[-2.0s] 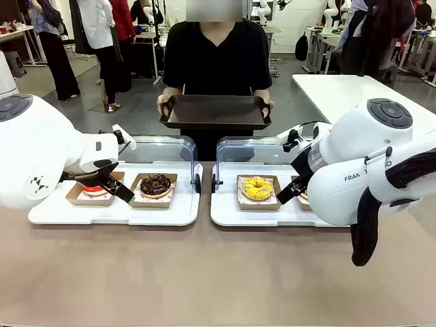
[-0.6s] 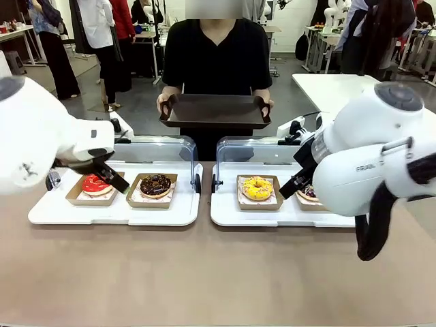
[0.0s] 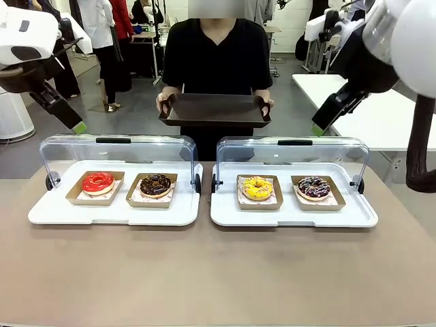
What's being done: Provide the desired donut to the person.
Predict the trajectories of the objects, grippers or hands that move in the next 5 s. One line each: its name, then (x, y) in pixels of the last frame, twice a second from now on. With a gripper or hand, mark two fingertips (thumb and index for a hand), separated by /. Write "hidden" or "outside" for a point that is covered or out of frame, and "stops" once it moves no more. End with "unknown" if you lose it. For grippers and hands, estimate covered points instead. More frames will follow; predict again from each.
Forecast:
dark brown serving tray: (215, 111) (215, 112) (215, 111) (215, 110) (215, 108) (213, 108) (211, 107) (206, 106) (201, 107) stops
hand on the left: (159, 109)/(166, 112) (160, 110)/(167, 113) (160, 109)/(167, 112) (161, 108)/(167, 111) (162, 102)/(167, 108) (161, 103)/(166, 108) (159, 104)/(164, 108) (157, 102)/(162, 108) (154, 101)/(158, 109) stops
hand on the right: (270, 104)/(264, 114) (271, 104)/(266, 114) (270, 104)/(265, 113) (269, 104)/(264, 113) (268, 102)/(264, 112) (268, 102)/(264, 110) (263, 81)/(267, 87) (254, 102)/(256, 121) (249, 111)/(252, 135) stops
robot's left gripper: (80, 130)/(56, 105) (83, 136)/(60, 112) (69, 124)/(67, 108) (8, 125)/(20, 117) outside outside stops
robot's right gripper: (345, 111)/(317, 132) (344, 122)/(316, 143) (353, 110)/(346, 117) (416, 112)/(428, 113) outside outside outside outside outside outside outside

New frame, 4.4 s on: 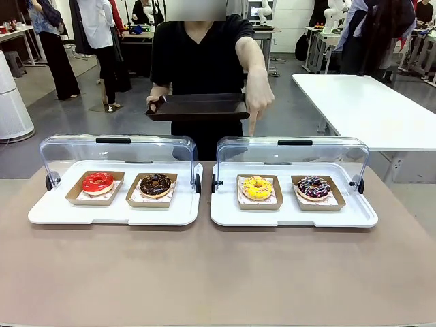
dark brown serving tray: (198, 108) (199, 108) (201, 108) (205, 108) (208, 108) stops
hand on the left: (150, 102)/(155, 111) (151, 102)/(156, 111) (153, 102)/(157, 111) (156, 102)/(161, 110) (159, 101)/(163, 110) stops
robot's right gripper: outside outside (382, 116)/(387, 126) (316, 145)/(320, 163) (295, 162)/(299, 183) (297, 161)/(301, 182) (278, 173)/(284, 197) (271, 188)/(276, 212) (272, 189)/(275, 212) (272, 194)/(275, 217) (275, 197)/(276, 218)

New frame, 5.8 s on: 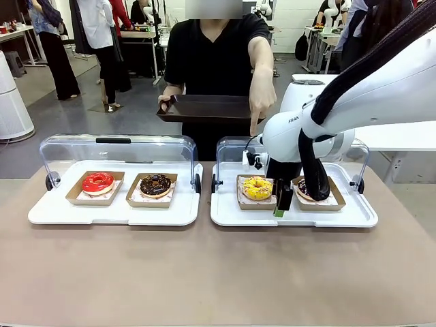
yellow donut in paper box: (259, 191) (259, 191) (259, 191) (258, 192) (256, 193) (256, 186) (254, 153) (247, 133) (245, 128) stops
dark brown serving tray: (211, 110) (210, 110) (210, 110) (210, 110) (210, 110) (209, 111) (211, 111) (211, 110) (207, 112) (200, 121) (197, 123)
hand on the left: (161, 102)/(165, 110) (160, 102)/(164, 110) (160, 102)/(164, 110) (159, 102)/(163, 110) (159, 101)/(163, 110) (159, 101)/(163, 110) (160, 101)/(164, 109) (162, 99)/(162, 109) (156, 97)/(153, 111) (139, 104)/(139, 121) (132, 107)/(134, 124)
hand on the right: (252, 113)/(253, 136) (251, 113)/(252, 136) (250, 112)/(251, 135) (249, 110)/(250, 133) (251, 103)/(253, 122) (261, 100)/(259, 113) (260, 102)/(259, 114) (264, 101)/(262, 114) (271, 104)/(267, 119) (271, 110)/(267, 127) (271, 111)/(265, 128)
robot's right gripper: (275, 195)/(278, 215) (272, 195)/(275, 215) (271, 200)/(273, 213) (270, 208)/(271, 209) (270, 208)/(270, 209) (269, 196)/(269, 196) (274, 157)/(274, 158) (262, 131)/(262, 131) stops

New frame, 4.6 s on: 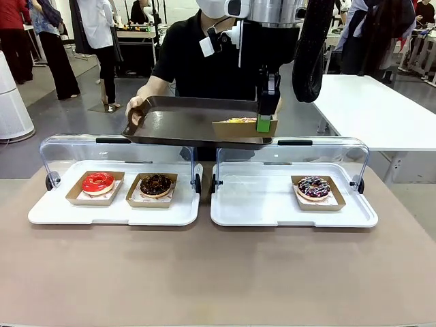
yellow donut in paper box: (245, 127) (244, 124) (239, 110) (234, 97) (236, 106) (235, 114) (236, 121) (235, 121) (235, 121) (237, 113) (243, 105)
dark brown serving tray: (199, 123) (197, 123) (194, 123) (193, 122) (194, 122) (194, 121) (193, 122) (192, 122) (192, 121) (196, 115) (206, 106)
hand on the left: (136, 106)/(136, 123) (131, 107)/(133, 125) (128, 108)/(131, 125) (127, 107)/(129, 124) (128, 106)/(130, 123) (128, 106)/(130, 123) (128, 107)/(130, 123) (126, 107)/(128, 123) (126, 107)/(128, 123) (130, 102)/(134, 117) (145, 94)/(150, 108)
hand on the right: (271, 111)/(266, 128) (271, 111)/(265, 128) (269, 111)/(264, 128) (268, 110)/(263, 128) (269, 110)/(263, 127) (269, 109)/(264, 126) (269, 110)/(263, 126) (268, 110)/(262, 125) (265, 109)/(261, 124) (266, 103)/(263, 116) (270, 97)/(266, 109)
robot's right gripper: (263, 130)/(263, 130) (263, 130)/(263, 130) (257, 107)/(257, 107) (248, 98)/(248, 98) (249, 110)/(250, 111) (248, 117)/(248, 119) (248, 117)/(249, 123) (247, 109)/(251, 123) (248, 107)/(253, 122) (306, 116)/(313, 136) (346, 140)/(353, 163)

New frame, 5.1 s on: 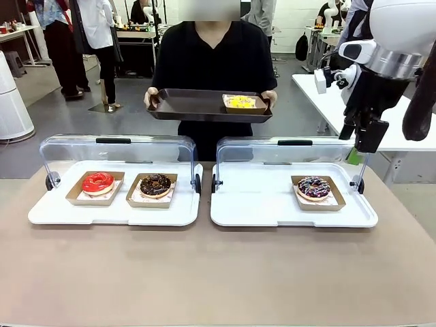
dark brown serving tray: (210, 106) (215, 110) (216, 110) (217, 110) (218, 110) (219, 110) (218, 110) (217, 110) (215, 109) (212, 109) (208, 110)
hand on the left: (151, 93)/(155, 106) (159, 98)/(163, 111) (160, 98)/(164, 112) (161, 98)/(165, 112) (161, 99)/(166, 112) (162, 99)/(167, 112) (162, 99)/(166, 112) (145, 87)/(146, 108) (103, 99)/(94, 117) (82, 108)/(73, 128) (76, 112)/(72, 135)
hand on the right: (270, 96)/(267, 108) (271, 100)/(268, 112) (272, 101)/(268, 112) (273, 101)/(269, 112) (274, 101)/(270, 112) (274, 101)/(270, 112) (272, 102)/(269, 112) (271, 102)/(268, 112) (269, 101)/(266, 112) (264, 100)/(262, 111) (259, 100)/(257, 112)
robot's right gripper: (344, 140)/(352, 162) (342, 138)/(350, 161) (342, 138)/(350, 161) (343, 136)/(351, 158) (392, 121)/(413, 139) (432, 125)/outside (435, 129)/outside stops

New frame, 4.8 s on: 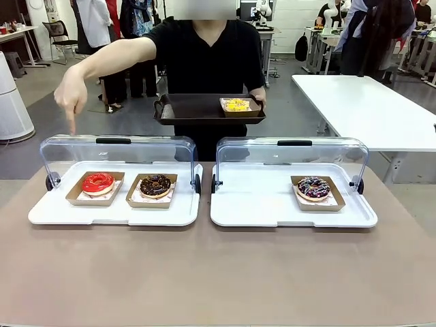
robot's left gripper: outside outside outside (33, 205)/(50, 176) (45, 211)/(61, 182) (46, 211)/(63, 182) (53, 207)/(68, 182) (59, 214)/(75, 192) (63, 216)/(78, 194) (66, 213)/(81, 192) (72, 211)/(79, 201)

